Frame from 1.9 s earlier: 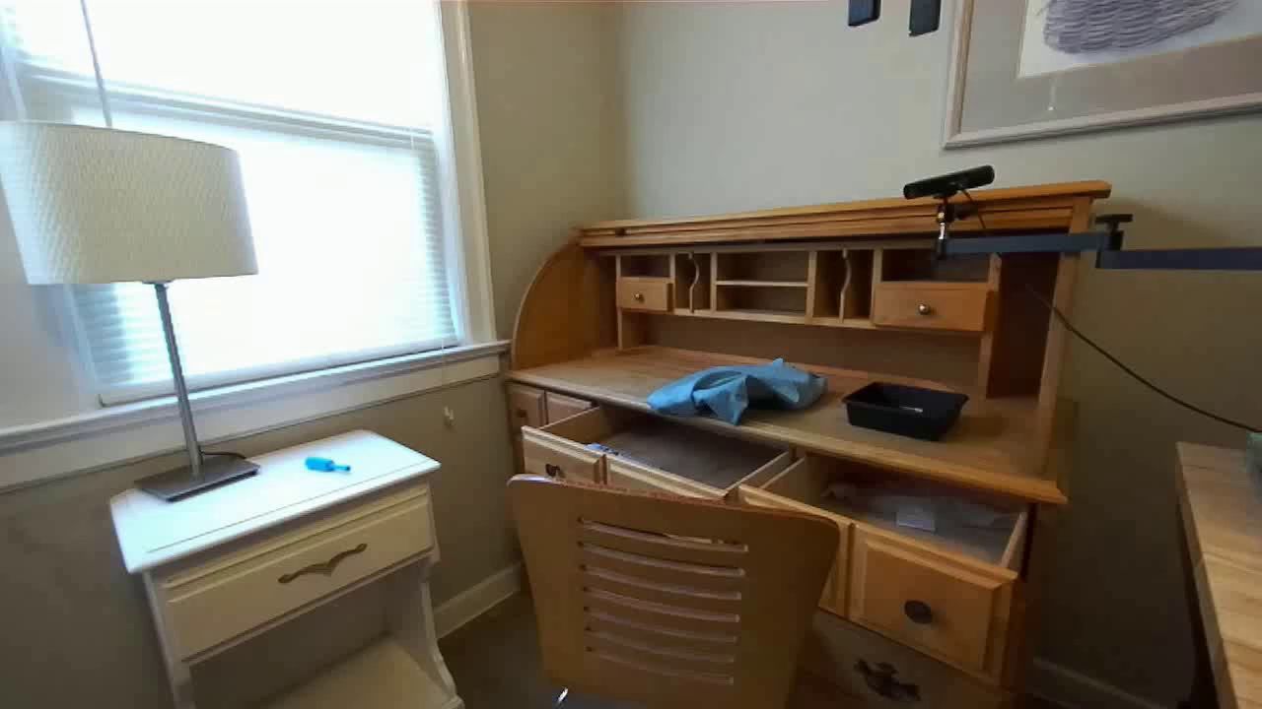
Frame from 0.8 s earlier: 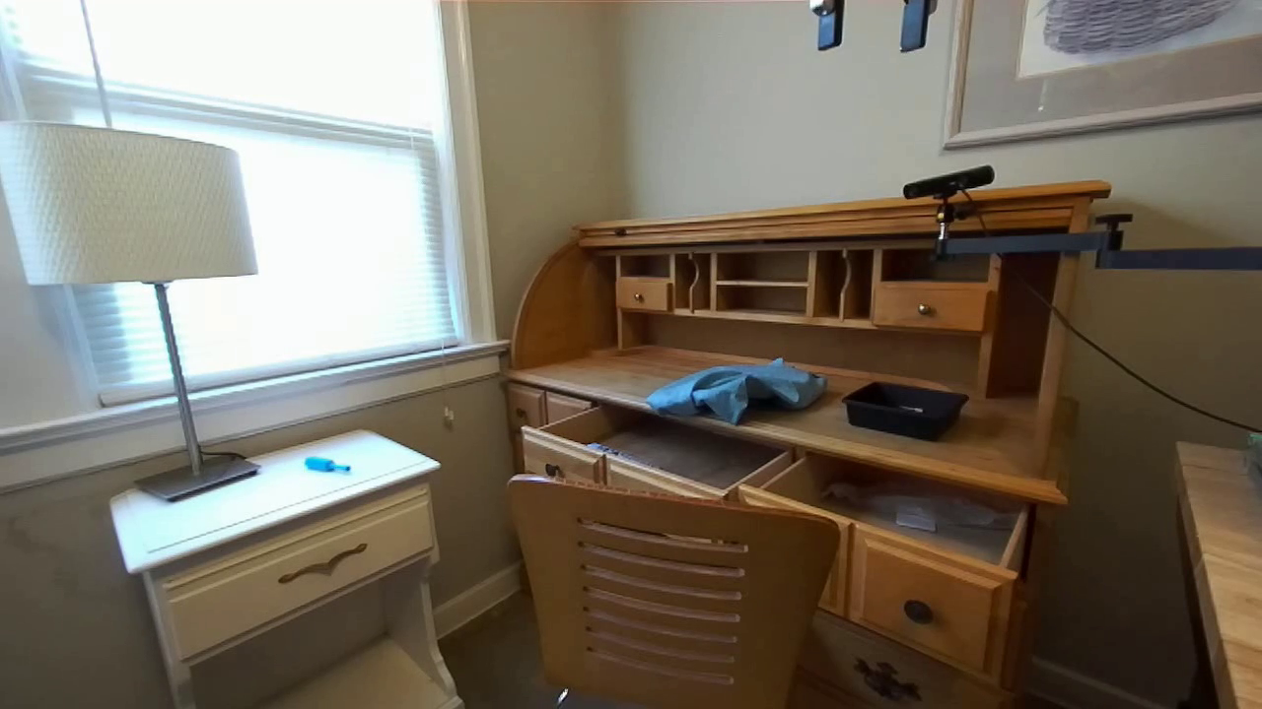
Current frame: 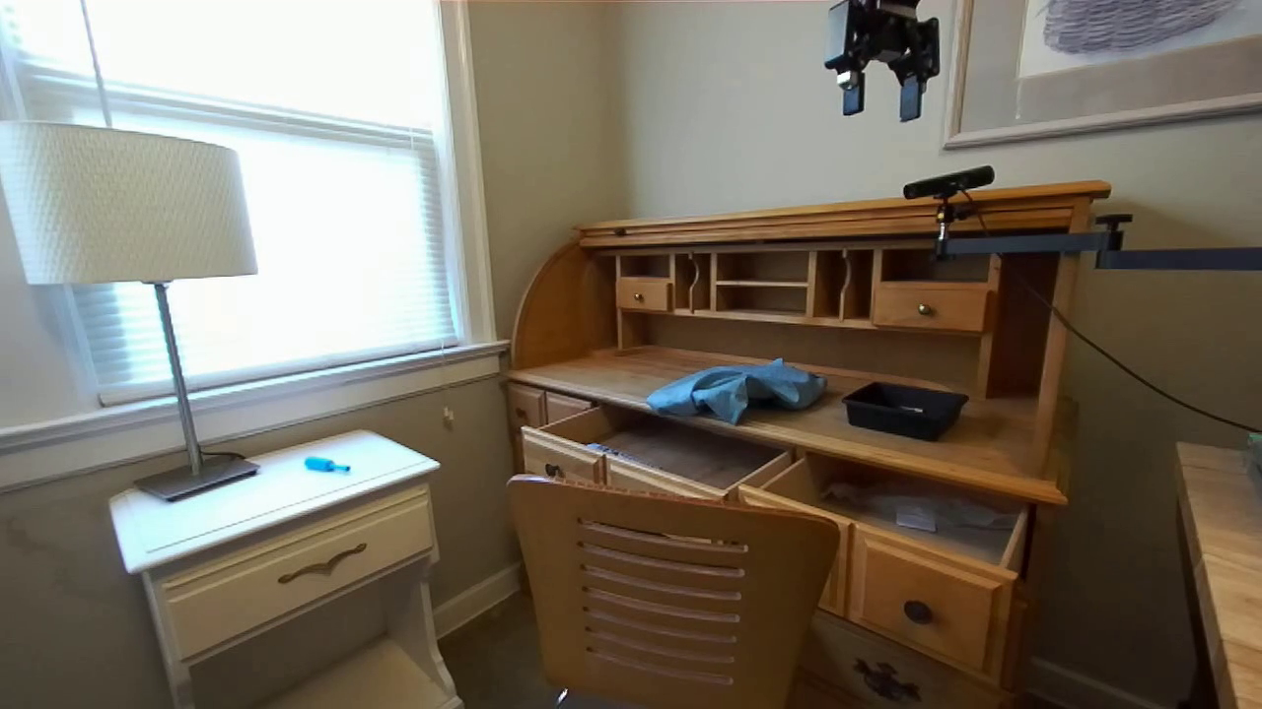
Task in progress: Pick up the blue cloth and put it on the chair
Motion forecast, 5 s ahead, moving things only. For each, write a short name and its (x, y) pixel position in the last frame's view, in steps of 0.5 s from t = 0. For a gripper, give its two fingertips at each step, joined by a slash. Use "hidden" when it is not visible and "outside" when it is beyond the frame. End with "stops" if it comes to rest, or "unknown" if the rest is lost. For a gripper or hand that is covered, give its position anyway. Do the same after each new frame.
gripper: (908, 120)/(855, 115) (909, 127)/(858, 123) (880, 164)/(858, 156) (856, 226)/(834, 226) (815, 253)/(780, 257) (798, 261)/(760, 266) (798, 281)/(756, 288) (752, 316)/(711, 331) (756, 322)/(723, 344) (751, 323)/(721, 345) (721, 349)/(701, 372)

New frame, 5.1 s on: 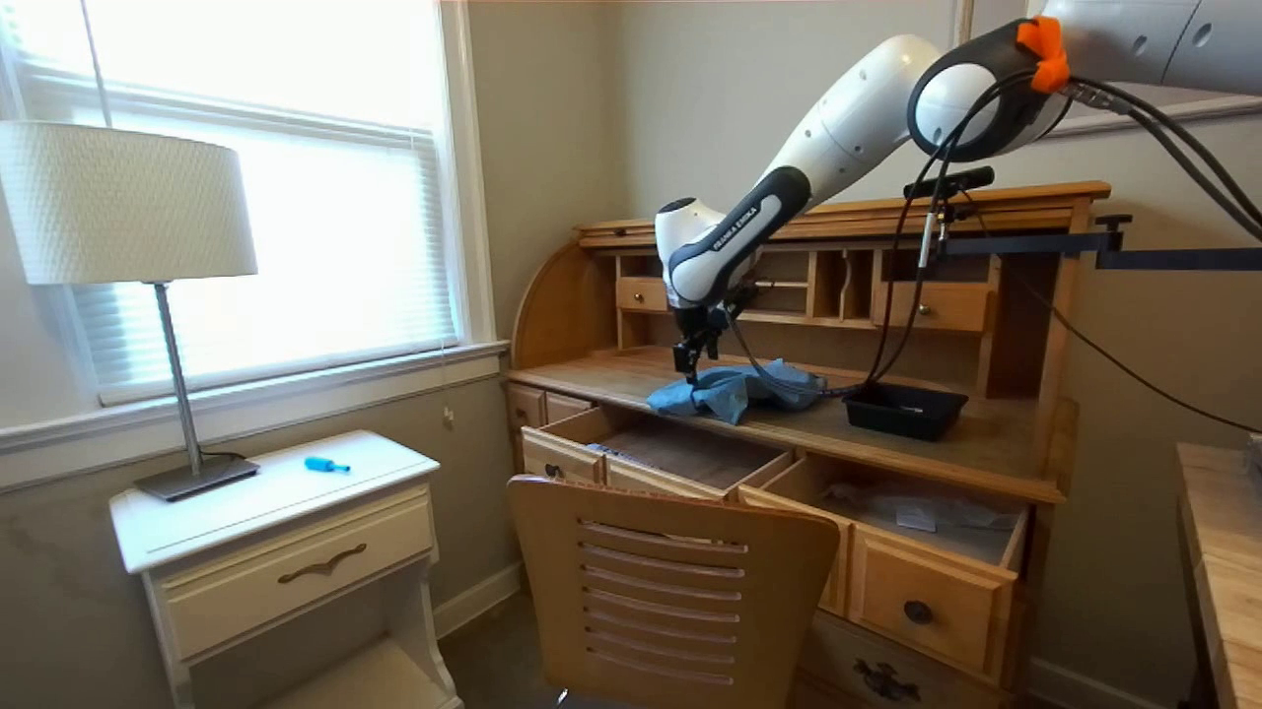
blue cloth: (735, 390) (735, 390) (734, 390) (723, 388) (659, 378) (586, 368) (567, 358) (551, 373) (535, 405) (520, 437) (535, 436)
gripper: (715, 357)/(696, 381) (711, 386)/(698, 407) (707, 395)/(702, 402) (691, 384)/(690, 385) (630, 333)/(630, 334) (576, 288)/(575, 289) (566, 267)/(565, 268) (563, 276)/(563, 277) (521, 297)/(520, 298) (520, 340)/(519, 341) (588, 339)/(586, 341)

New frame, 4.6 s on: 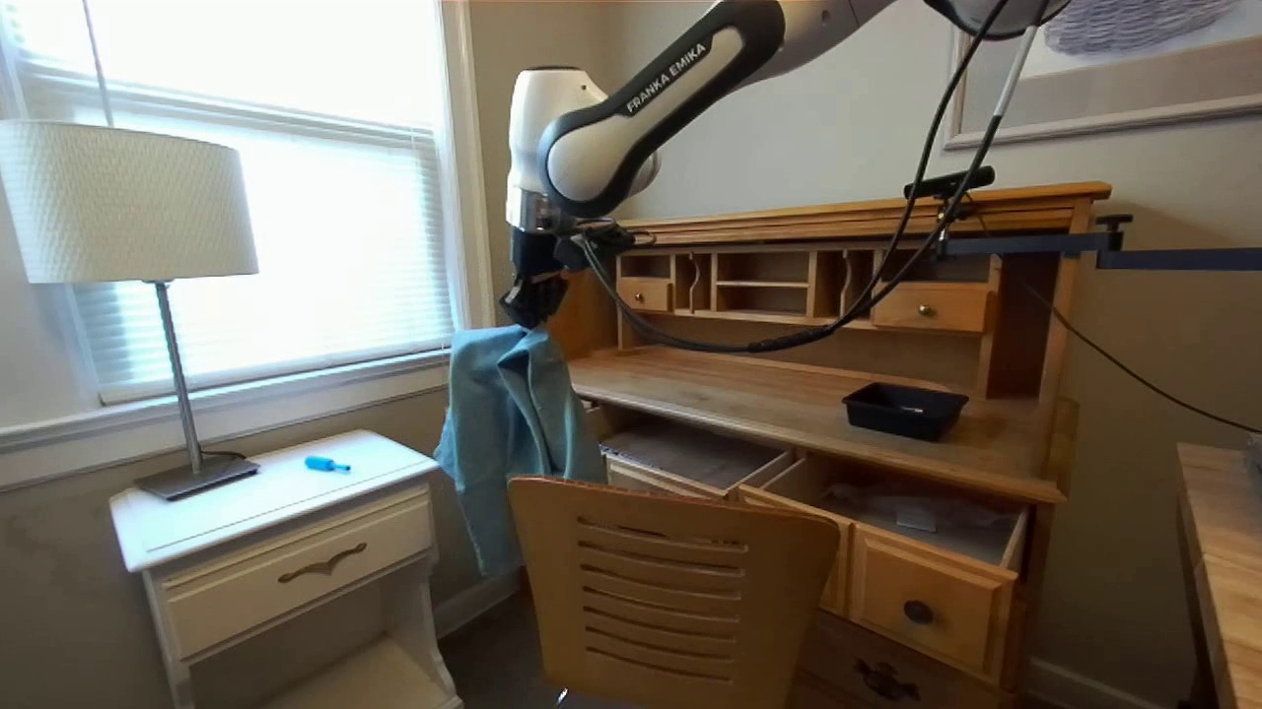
blue cloth: (517, 443) (540, 434) (564, 426) (585, 417) (576, 417) (566, 416) (566, 457) (559, 500) (557, 529) (564, 538) (570, 540)
gripper: (534, 343)/(532, 344) (597, 340)/(595, 341) (619, 340)/(617, 341) (583, 336)/(582, 337) (552, 339)/(551, 340) (555, 346)/(555, 347) (560, 424)/(560, 426) (536, 507)/(536, 509) (536, 575)/(537, 576) (538, 584)/(542, 590) (504, 527)/(516, 548)

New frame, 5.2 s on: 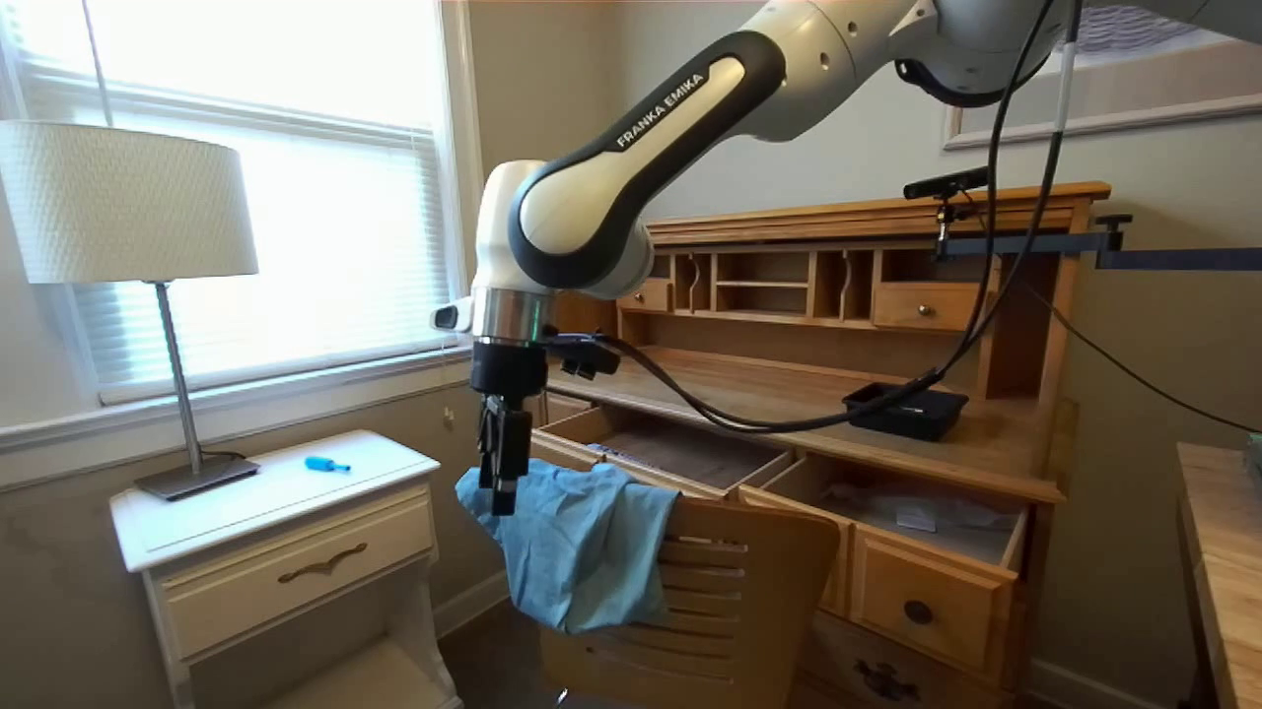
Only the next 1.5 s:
gripper: (491, 490)/(504, 515) (509, 404)/(503, 430) (586, 339)/(569, 362) (641, 284)/(609, 304)

